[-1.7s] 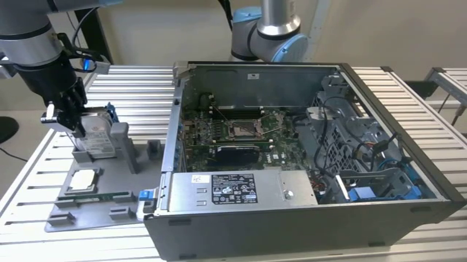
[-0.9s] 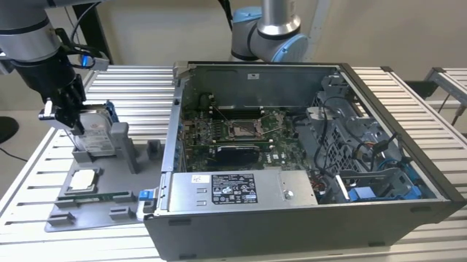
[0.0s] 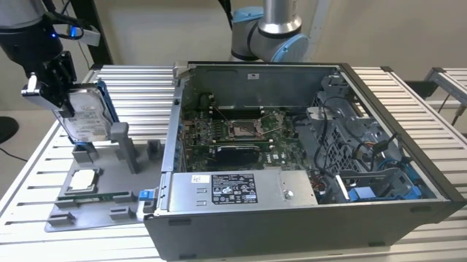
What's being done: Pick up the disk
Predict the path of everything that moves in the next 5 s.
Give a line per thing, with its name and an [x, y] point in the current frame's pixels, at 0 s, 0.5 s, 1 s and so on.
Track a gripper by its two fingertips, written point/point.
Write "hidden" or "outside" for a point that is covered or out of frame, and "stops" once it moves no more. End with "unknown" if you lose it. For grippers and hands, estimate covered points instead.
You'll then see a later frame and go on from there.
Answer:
hard disk in blue caddy: [88, 114] [84, 107] [81, 99] [77, 89] [72, 77] [69, 69] [66, 61] [63, 53] [61, 45] [64, 41] [78, 41]
gripper: [74, 113]/[74, 113] [69, 104]/[69, 104] [64, 94]/[64, 94] [58, 84]/[58, 84] [52, 73]/[52, 73] [44, 59]/[44, 59] [37, 46]/[37, 46] [29, 32]/[29, 32] [29, 31]/[29, 31] [43, 31]/[43, 31] [59, 32]/[59, 32]

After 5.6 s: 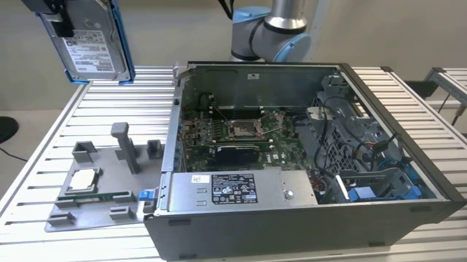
hard disk in blue caddy: [93, 41] [110, 41] [122, 41] [137, 41] [149, 41] [163, 41] [176, 41] [189, 41] [205, 41] [213, 43] [217, 45]
gripper: [78, 32]/[78, 32] [94, 32]/[94, 32] [109, 32]/[109, 32] [125, 32]/[125, 32] [140, 32]/[140, 32] [155, 32]/[155, 32] [169, 32]/[169, 32] [183, 32]/[183, 32] [197, 32]/[197, 32] [209, 32]/[209, 32] [210, 33]/[210, 33]

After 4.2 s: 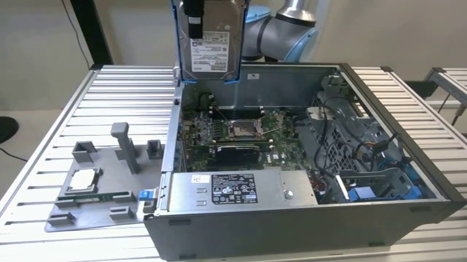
hard disk in blue caddy: [211, 41] [215, 44] [218, 46] [221, 49] [223, 55] [225, 59] [231, 63] [242, 66] [254, 70] [266, 74] [278, 78]
gripper: [203, 33]/[203, 33] [210, 33]/[210, 33] [211, 35]/[211, 35] [211, 41]/[211, 41] [212, 47]/[212, 47] [217, 53]/[217, 53] [225, 57]/[225, 57] [236, 60]/[236, 60] [245, 65]/[245, 65] [255, 69]/[255, 69] [267, 73]/[267, 73]

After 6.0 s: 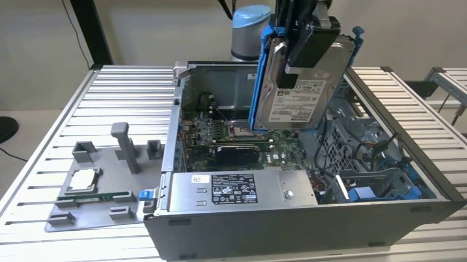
hard disk in blue caddy: [303, 85] [319, 90] [333, 93] [347, 97] [360, 101] [370, 105] [380, 108] [389, 112] [391, 114] [397, 117] [404, 120]
gripper: [292, 80]/[292, 80] [305, 84]/[305, 84] [319, 88]/[319, 88] [333, 92]/[333, 92] [346, 96]/[346, 96] [358, 101]/[358, 101] [370, 106]/[370, 106] [376, 108]/[376, 108] [378, 110]/[378, 110] [384, 112]/[384, 112] [388, 115]/[388, 115]

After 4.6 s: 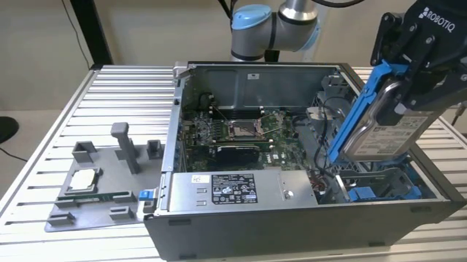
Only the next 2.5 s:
hard disk in blue caddy: [398, 118] [405, 121] [411, 124] [412, 128] [413, 132] [414, 135]
gripper: [385, 113]/[385, 113] [390, 116]/[390, 116] [400, 117]/[400, 117] [400, 122]/[400, 122] [402, 125]/[402, 125] [405, 130]/[405, 130]

